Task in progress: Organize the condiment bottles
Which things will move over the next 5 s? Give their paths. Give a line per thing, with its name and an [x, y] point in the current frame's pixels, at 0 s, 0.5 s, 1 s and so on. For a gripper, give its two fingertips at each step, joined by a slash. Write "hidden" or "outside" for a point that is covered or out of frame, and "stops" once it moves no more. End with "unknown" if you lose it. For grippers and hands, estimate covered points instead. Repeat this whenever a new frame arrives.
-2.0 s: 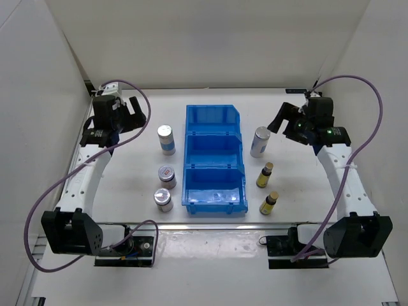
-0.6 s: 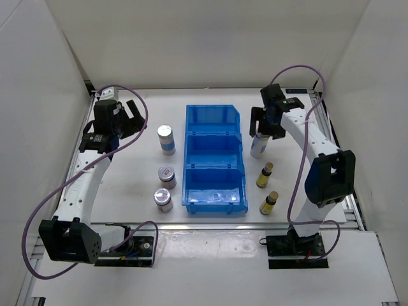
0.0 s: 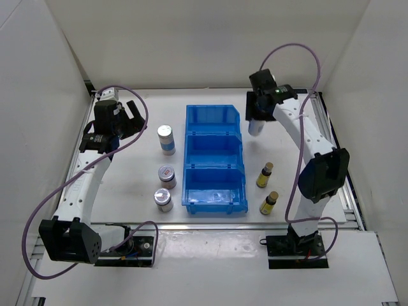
white shaker with blue label: [257, 121] [238, 119] [226, 118] stops
white shaker with blue label: [166, 140] [166, 140] [166, 140] [166, 140] [166, 140] [166, 140] [166, 140] [167, 139] [176, 132] [192, 115] [198, 118]
robot's left gripper: [124, 129]/[144, 121] [124, 129]/[144, 121] [124, 129]/[144, 121] [125, 132]/[145, 124] [142, 133]/[161, 128] [152, 135]/[173, 135] [153, 140]/[173, 139] [160, 138]/[177, 138] [161, 124]/[176, 124] [182, 93]/[197, 92] [190, 115]/[204, 115]
robot's right gripper: [251, 120]/[266, 120] [222, 102]/[237, 102] [219, 117]/[235, 116] [234, 104]/[257, 104] [261, 119]/[287, 121] [274, 148]/[300, 150] [285, 163]/[312, 167] [284, 162]/[311, 167] [282, 163]/[308, 167] [278, 164]/[304, 168] [275, 166]/[301, 169]

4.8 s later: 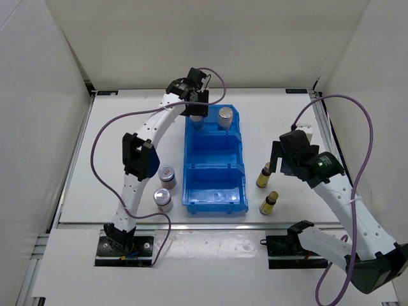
small yellow-label bottle: [265, 175] [265, 175] [265, 175] [265, 175] [265, 175] [265, 175] [265, 157] [242, 139] [231, 144] stops
robot's left gripper: [189, 115]/[203, 116] [191, 118]/[204, 119] [189, 118]/[208, 119] [140, 120]/[164, 119] [137, 137]/[160, 137] [137, 136]/[160, 135] [136, 135]/[159, 135] stops
robot's right gripper: [276, 165]/[302, 168] [274, 166]/[300, 169] [274, 166]/[299, 169] [272, 167]/[295, 169] [265, 168]/[285, 169] [265, 168]/[273, 168] [267, 149]/[275, 149] [242, 131]/[250, 130] [230, 137]/[237, 135] [221, 139]/[240, 136] [252, 137]/[277, 138]

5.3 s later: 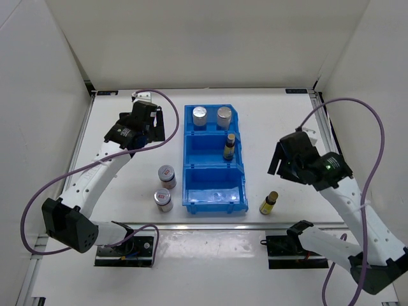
small yellow-label bottle: [269, 203] [268, 202] [267, 202] [256, 180] [244, 154] [230, 139] [212, 147] [205, 150] stops
robot's left gripper: [134, 134]/[157, 133] [134, 134]/[157, 133] [134, 134]/[157, 133] [134, 134]/[157, 133] [133, 134]/[157, 133] [134, 134]/[157, 133] [135, 134]/[158, 133] [135, 134]/[158, 133] [135, 135]/[158, 133] [152, 151]/[173, 149] [155, 172]/[175, 168]
robot's right gripper: [271, 169]/[291, 175] [264, 193]/[280, 200] [266, 196]/[274, 200] [269, 195]/[276, 198] [268, 162]/[275, 164] [222, 130]/[229, 129] [207, 146]/[213, 144] [199, 148]/[212, 143] [211, 123]/[235, 116] [275, 164]/[303, 163] [297, 169]/[327, 172]

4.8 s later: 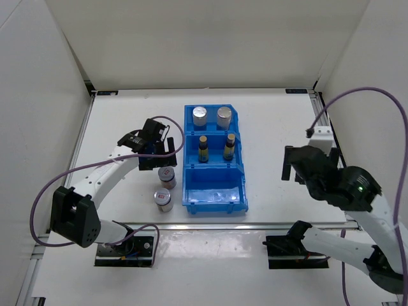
short silver-lidded jar: [167, 177] [166, 177] [175, 139] [215, 171] [227, 188] [229, 189] stops
short silver-lidded jar: [163, 200] [163, 200] [163, 200] [163, 200] [163, 200] [163, 200] [163, 200] [163, 200] [163, 200] [176, 165] [198, 177]
robot's left gripper: [153, 168]/[174, 165] [159, 176]/[174, 174] [160, 138]/[177, 135] [214, 166]/[231, 171] [220, 186]/[235, 192] [221, 183]/[241, 190] [174, 154]/[198, 155] [149, 190]/[171, 185] [155, 197]/[170, 193] [160, 156]/[177, 152] [195, 173]/[212, 175]
robot's right gripper: [288, 166]/[317, 167] [298, 170]/[327, 172] [299, 171]/[329, 173] [300, 171]/[330, 173] [299, 170]/[329, 173] [295, 169]/[325, 169] [296, 169]/[326, 167] [295, 168]/[325, 166] [299, 169]/[329, 168] stops

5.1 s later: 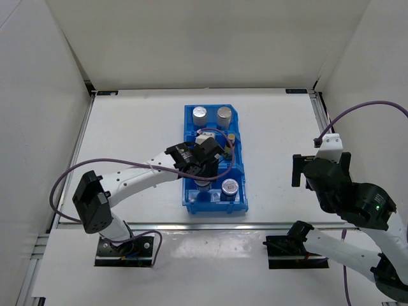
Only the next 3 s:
robot's left gripper: [196, 175]/[213, 177] [196, 182]/[212, 184] [191, 165]/[214, 167] [89, 164]/[112, 158] [96, 165]/[123, 159] [108, 161]/[135, 158] [107, 162]/[134, 159]
robot's right gripper: [298, 168]/[328, 167] [298, 168]/[328, 167] [299, 168]/[330, 167] [299, 168]/[330, 167] [297, 168]/[327, 166] [292, 166]/[322, 163] [283, 169]/[311, 163]

